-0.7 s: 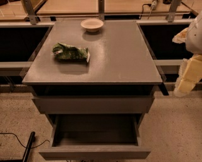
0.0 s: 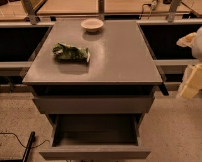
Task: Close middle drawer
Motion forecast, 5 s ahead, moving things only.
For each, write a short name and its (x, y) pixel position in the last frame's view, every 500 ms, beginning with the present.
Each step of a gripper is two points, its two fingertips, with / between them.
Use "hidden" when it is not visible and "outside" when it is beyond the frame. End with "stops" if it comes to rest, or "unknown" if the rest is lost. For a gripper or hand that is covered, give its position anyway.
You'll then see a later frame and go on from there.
robot gripper: (177, 43)/(179, 99) (178, 53)/(179, 110) (179, 64)/(179, 120) (174, 78)/(171, 135) (166, 92)/(158, 147) (157, 99)/(149, 153) (131, 113)/(128, 158) (109, 132)/(108, 161) (106, 138)/(106, 161) (107, 138)/(107, 161) (107, 140)/(106, 161)

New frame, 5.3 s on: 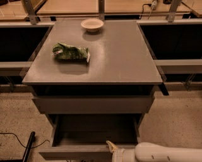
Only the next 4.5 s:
gray wooden drawer: (95, 137) (95, 137) (95, 137) (95, 137) (95, 136) (95, 135) (95, 131) (95, 130) (95, 126) (95, 119)
robot gripper: (107, 141)/(105, 161) (108, 141)/(107, 161) (108, 146)/(106, 161) (105, 150)/(103, 161) (101, 155)/(100, 160) (98, 155)/(98, 157) (97, 149)/(97, 151) (97, 146)/(96, 148) (96, 140)/(96, 141) (97, 131)/(96, 133)

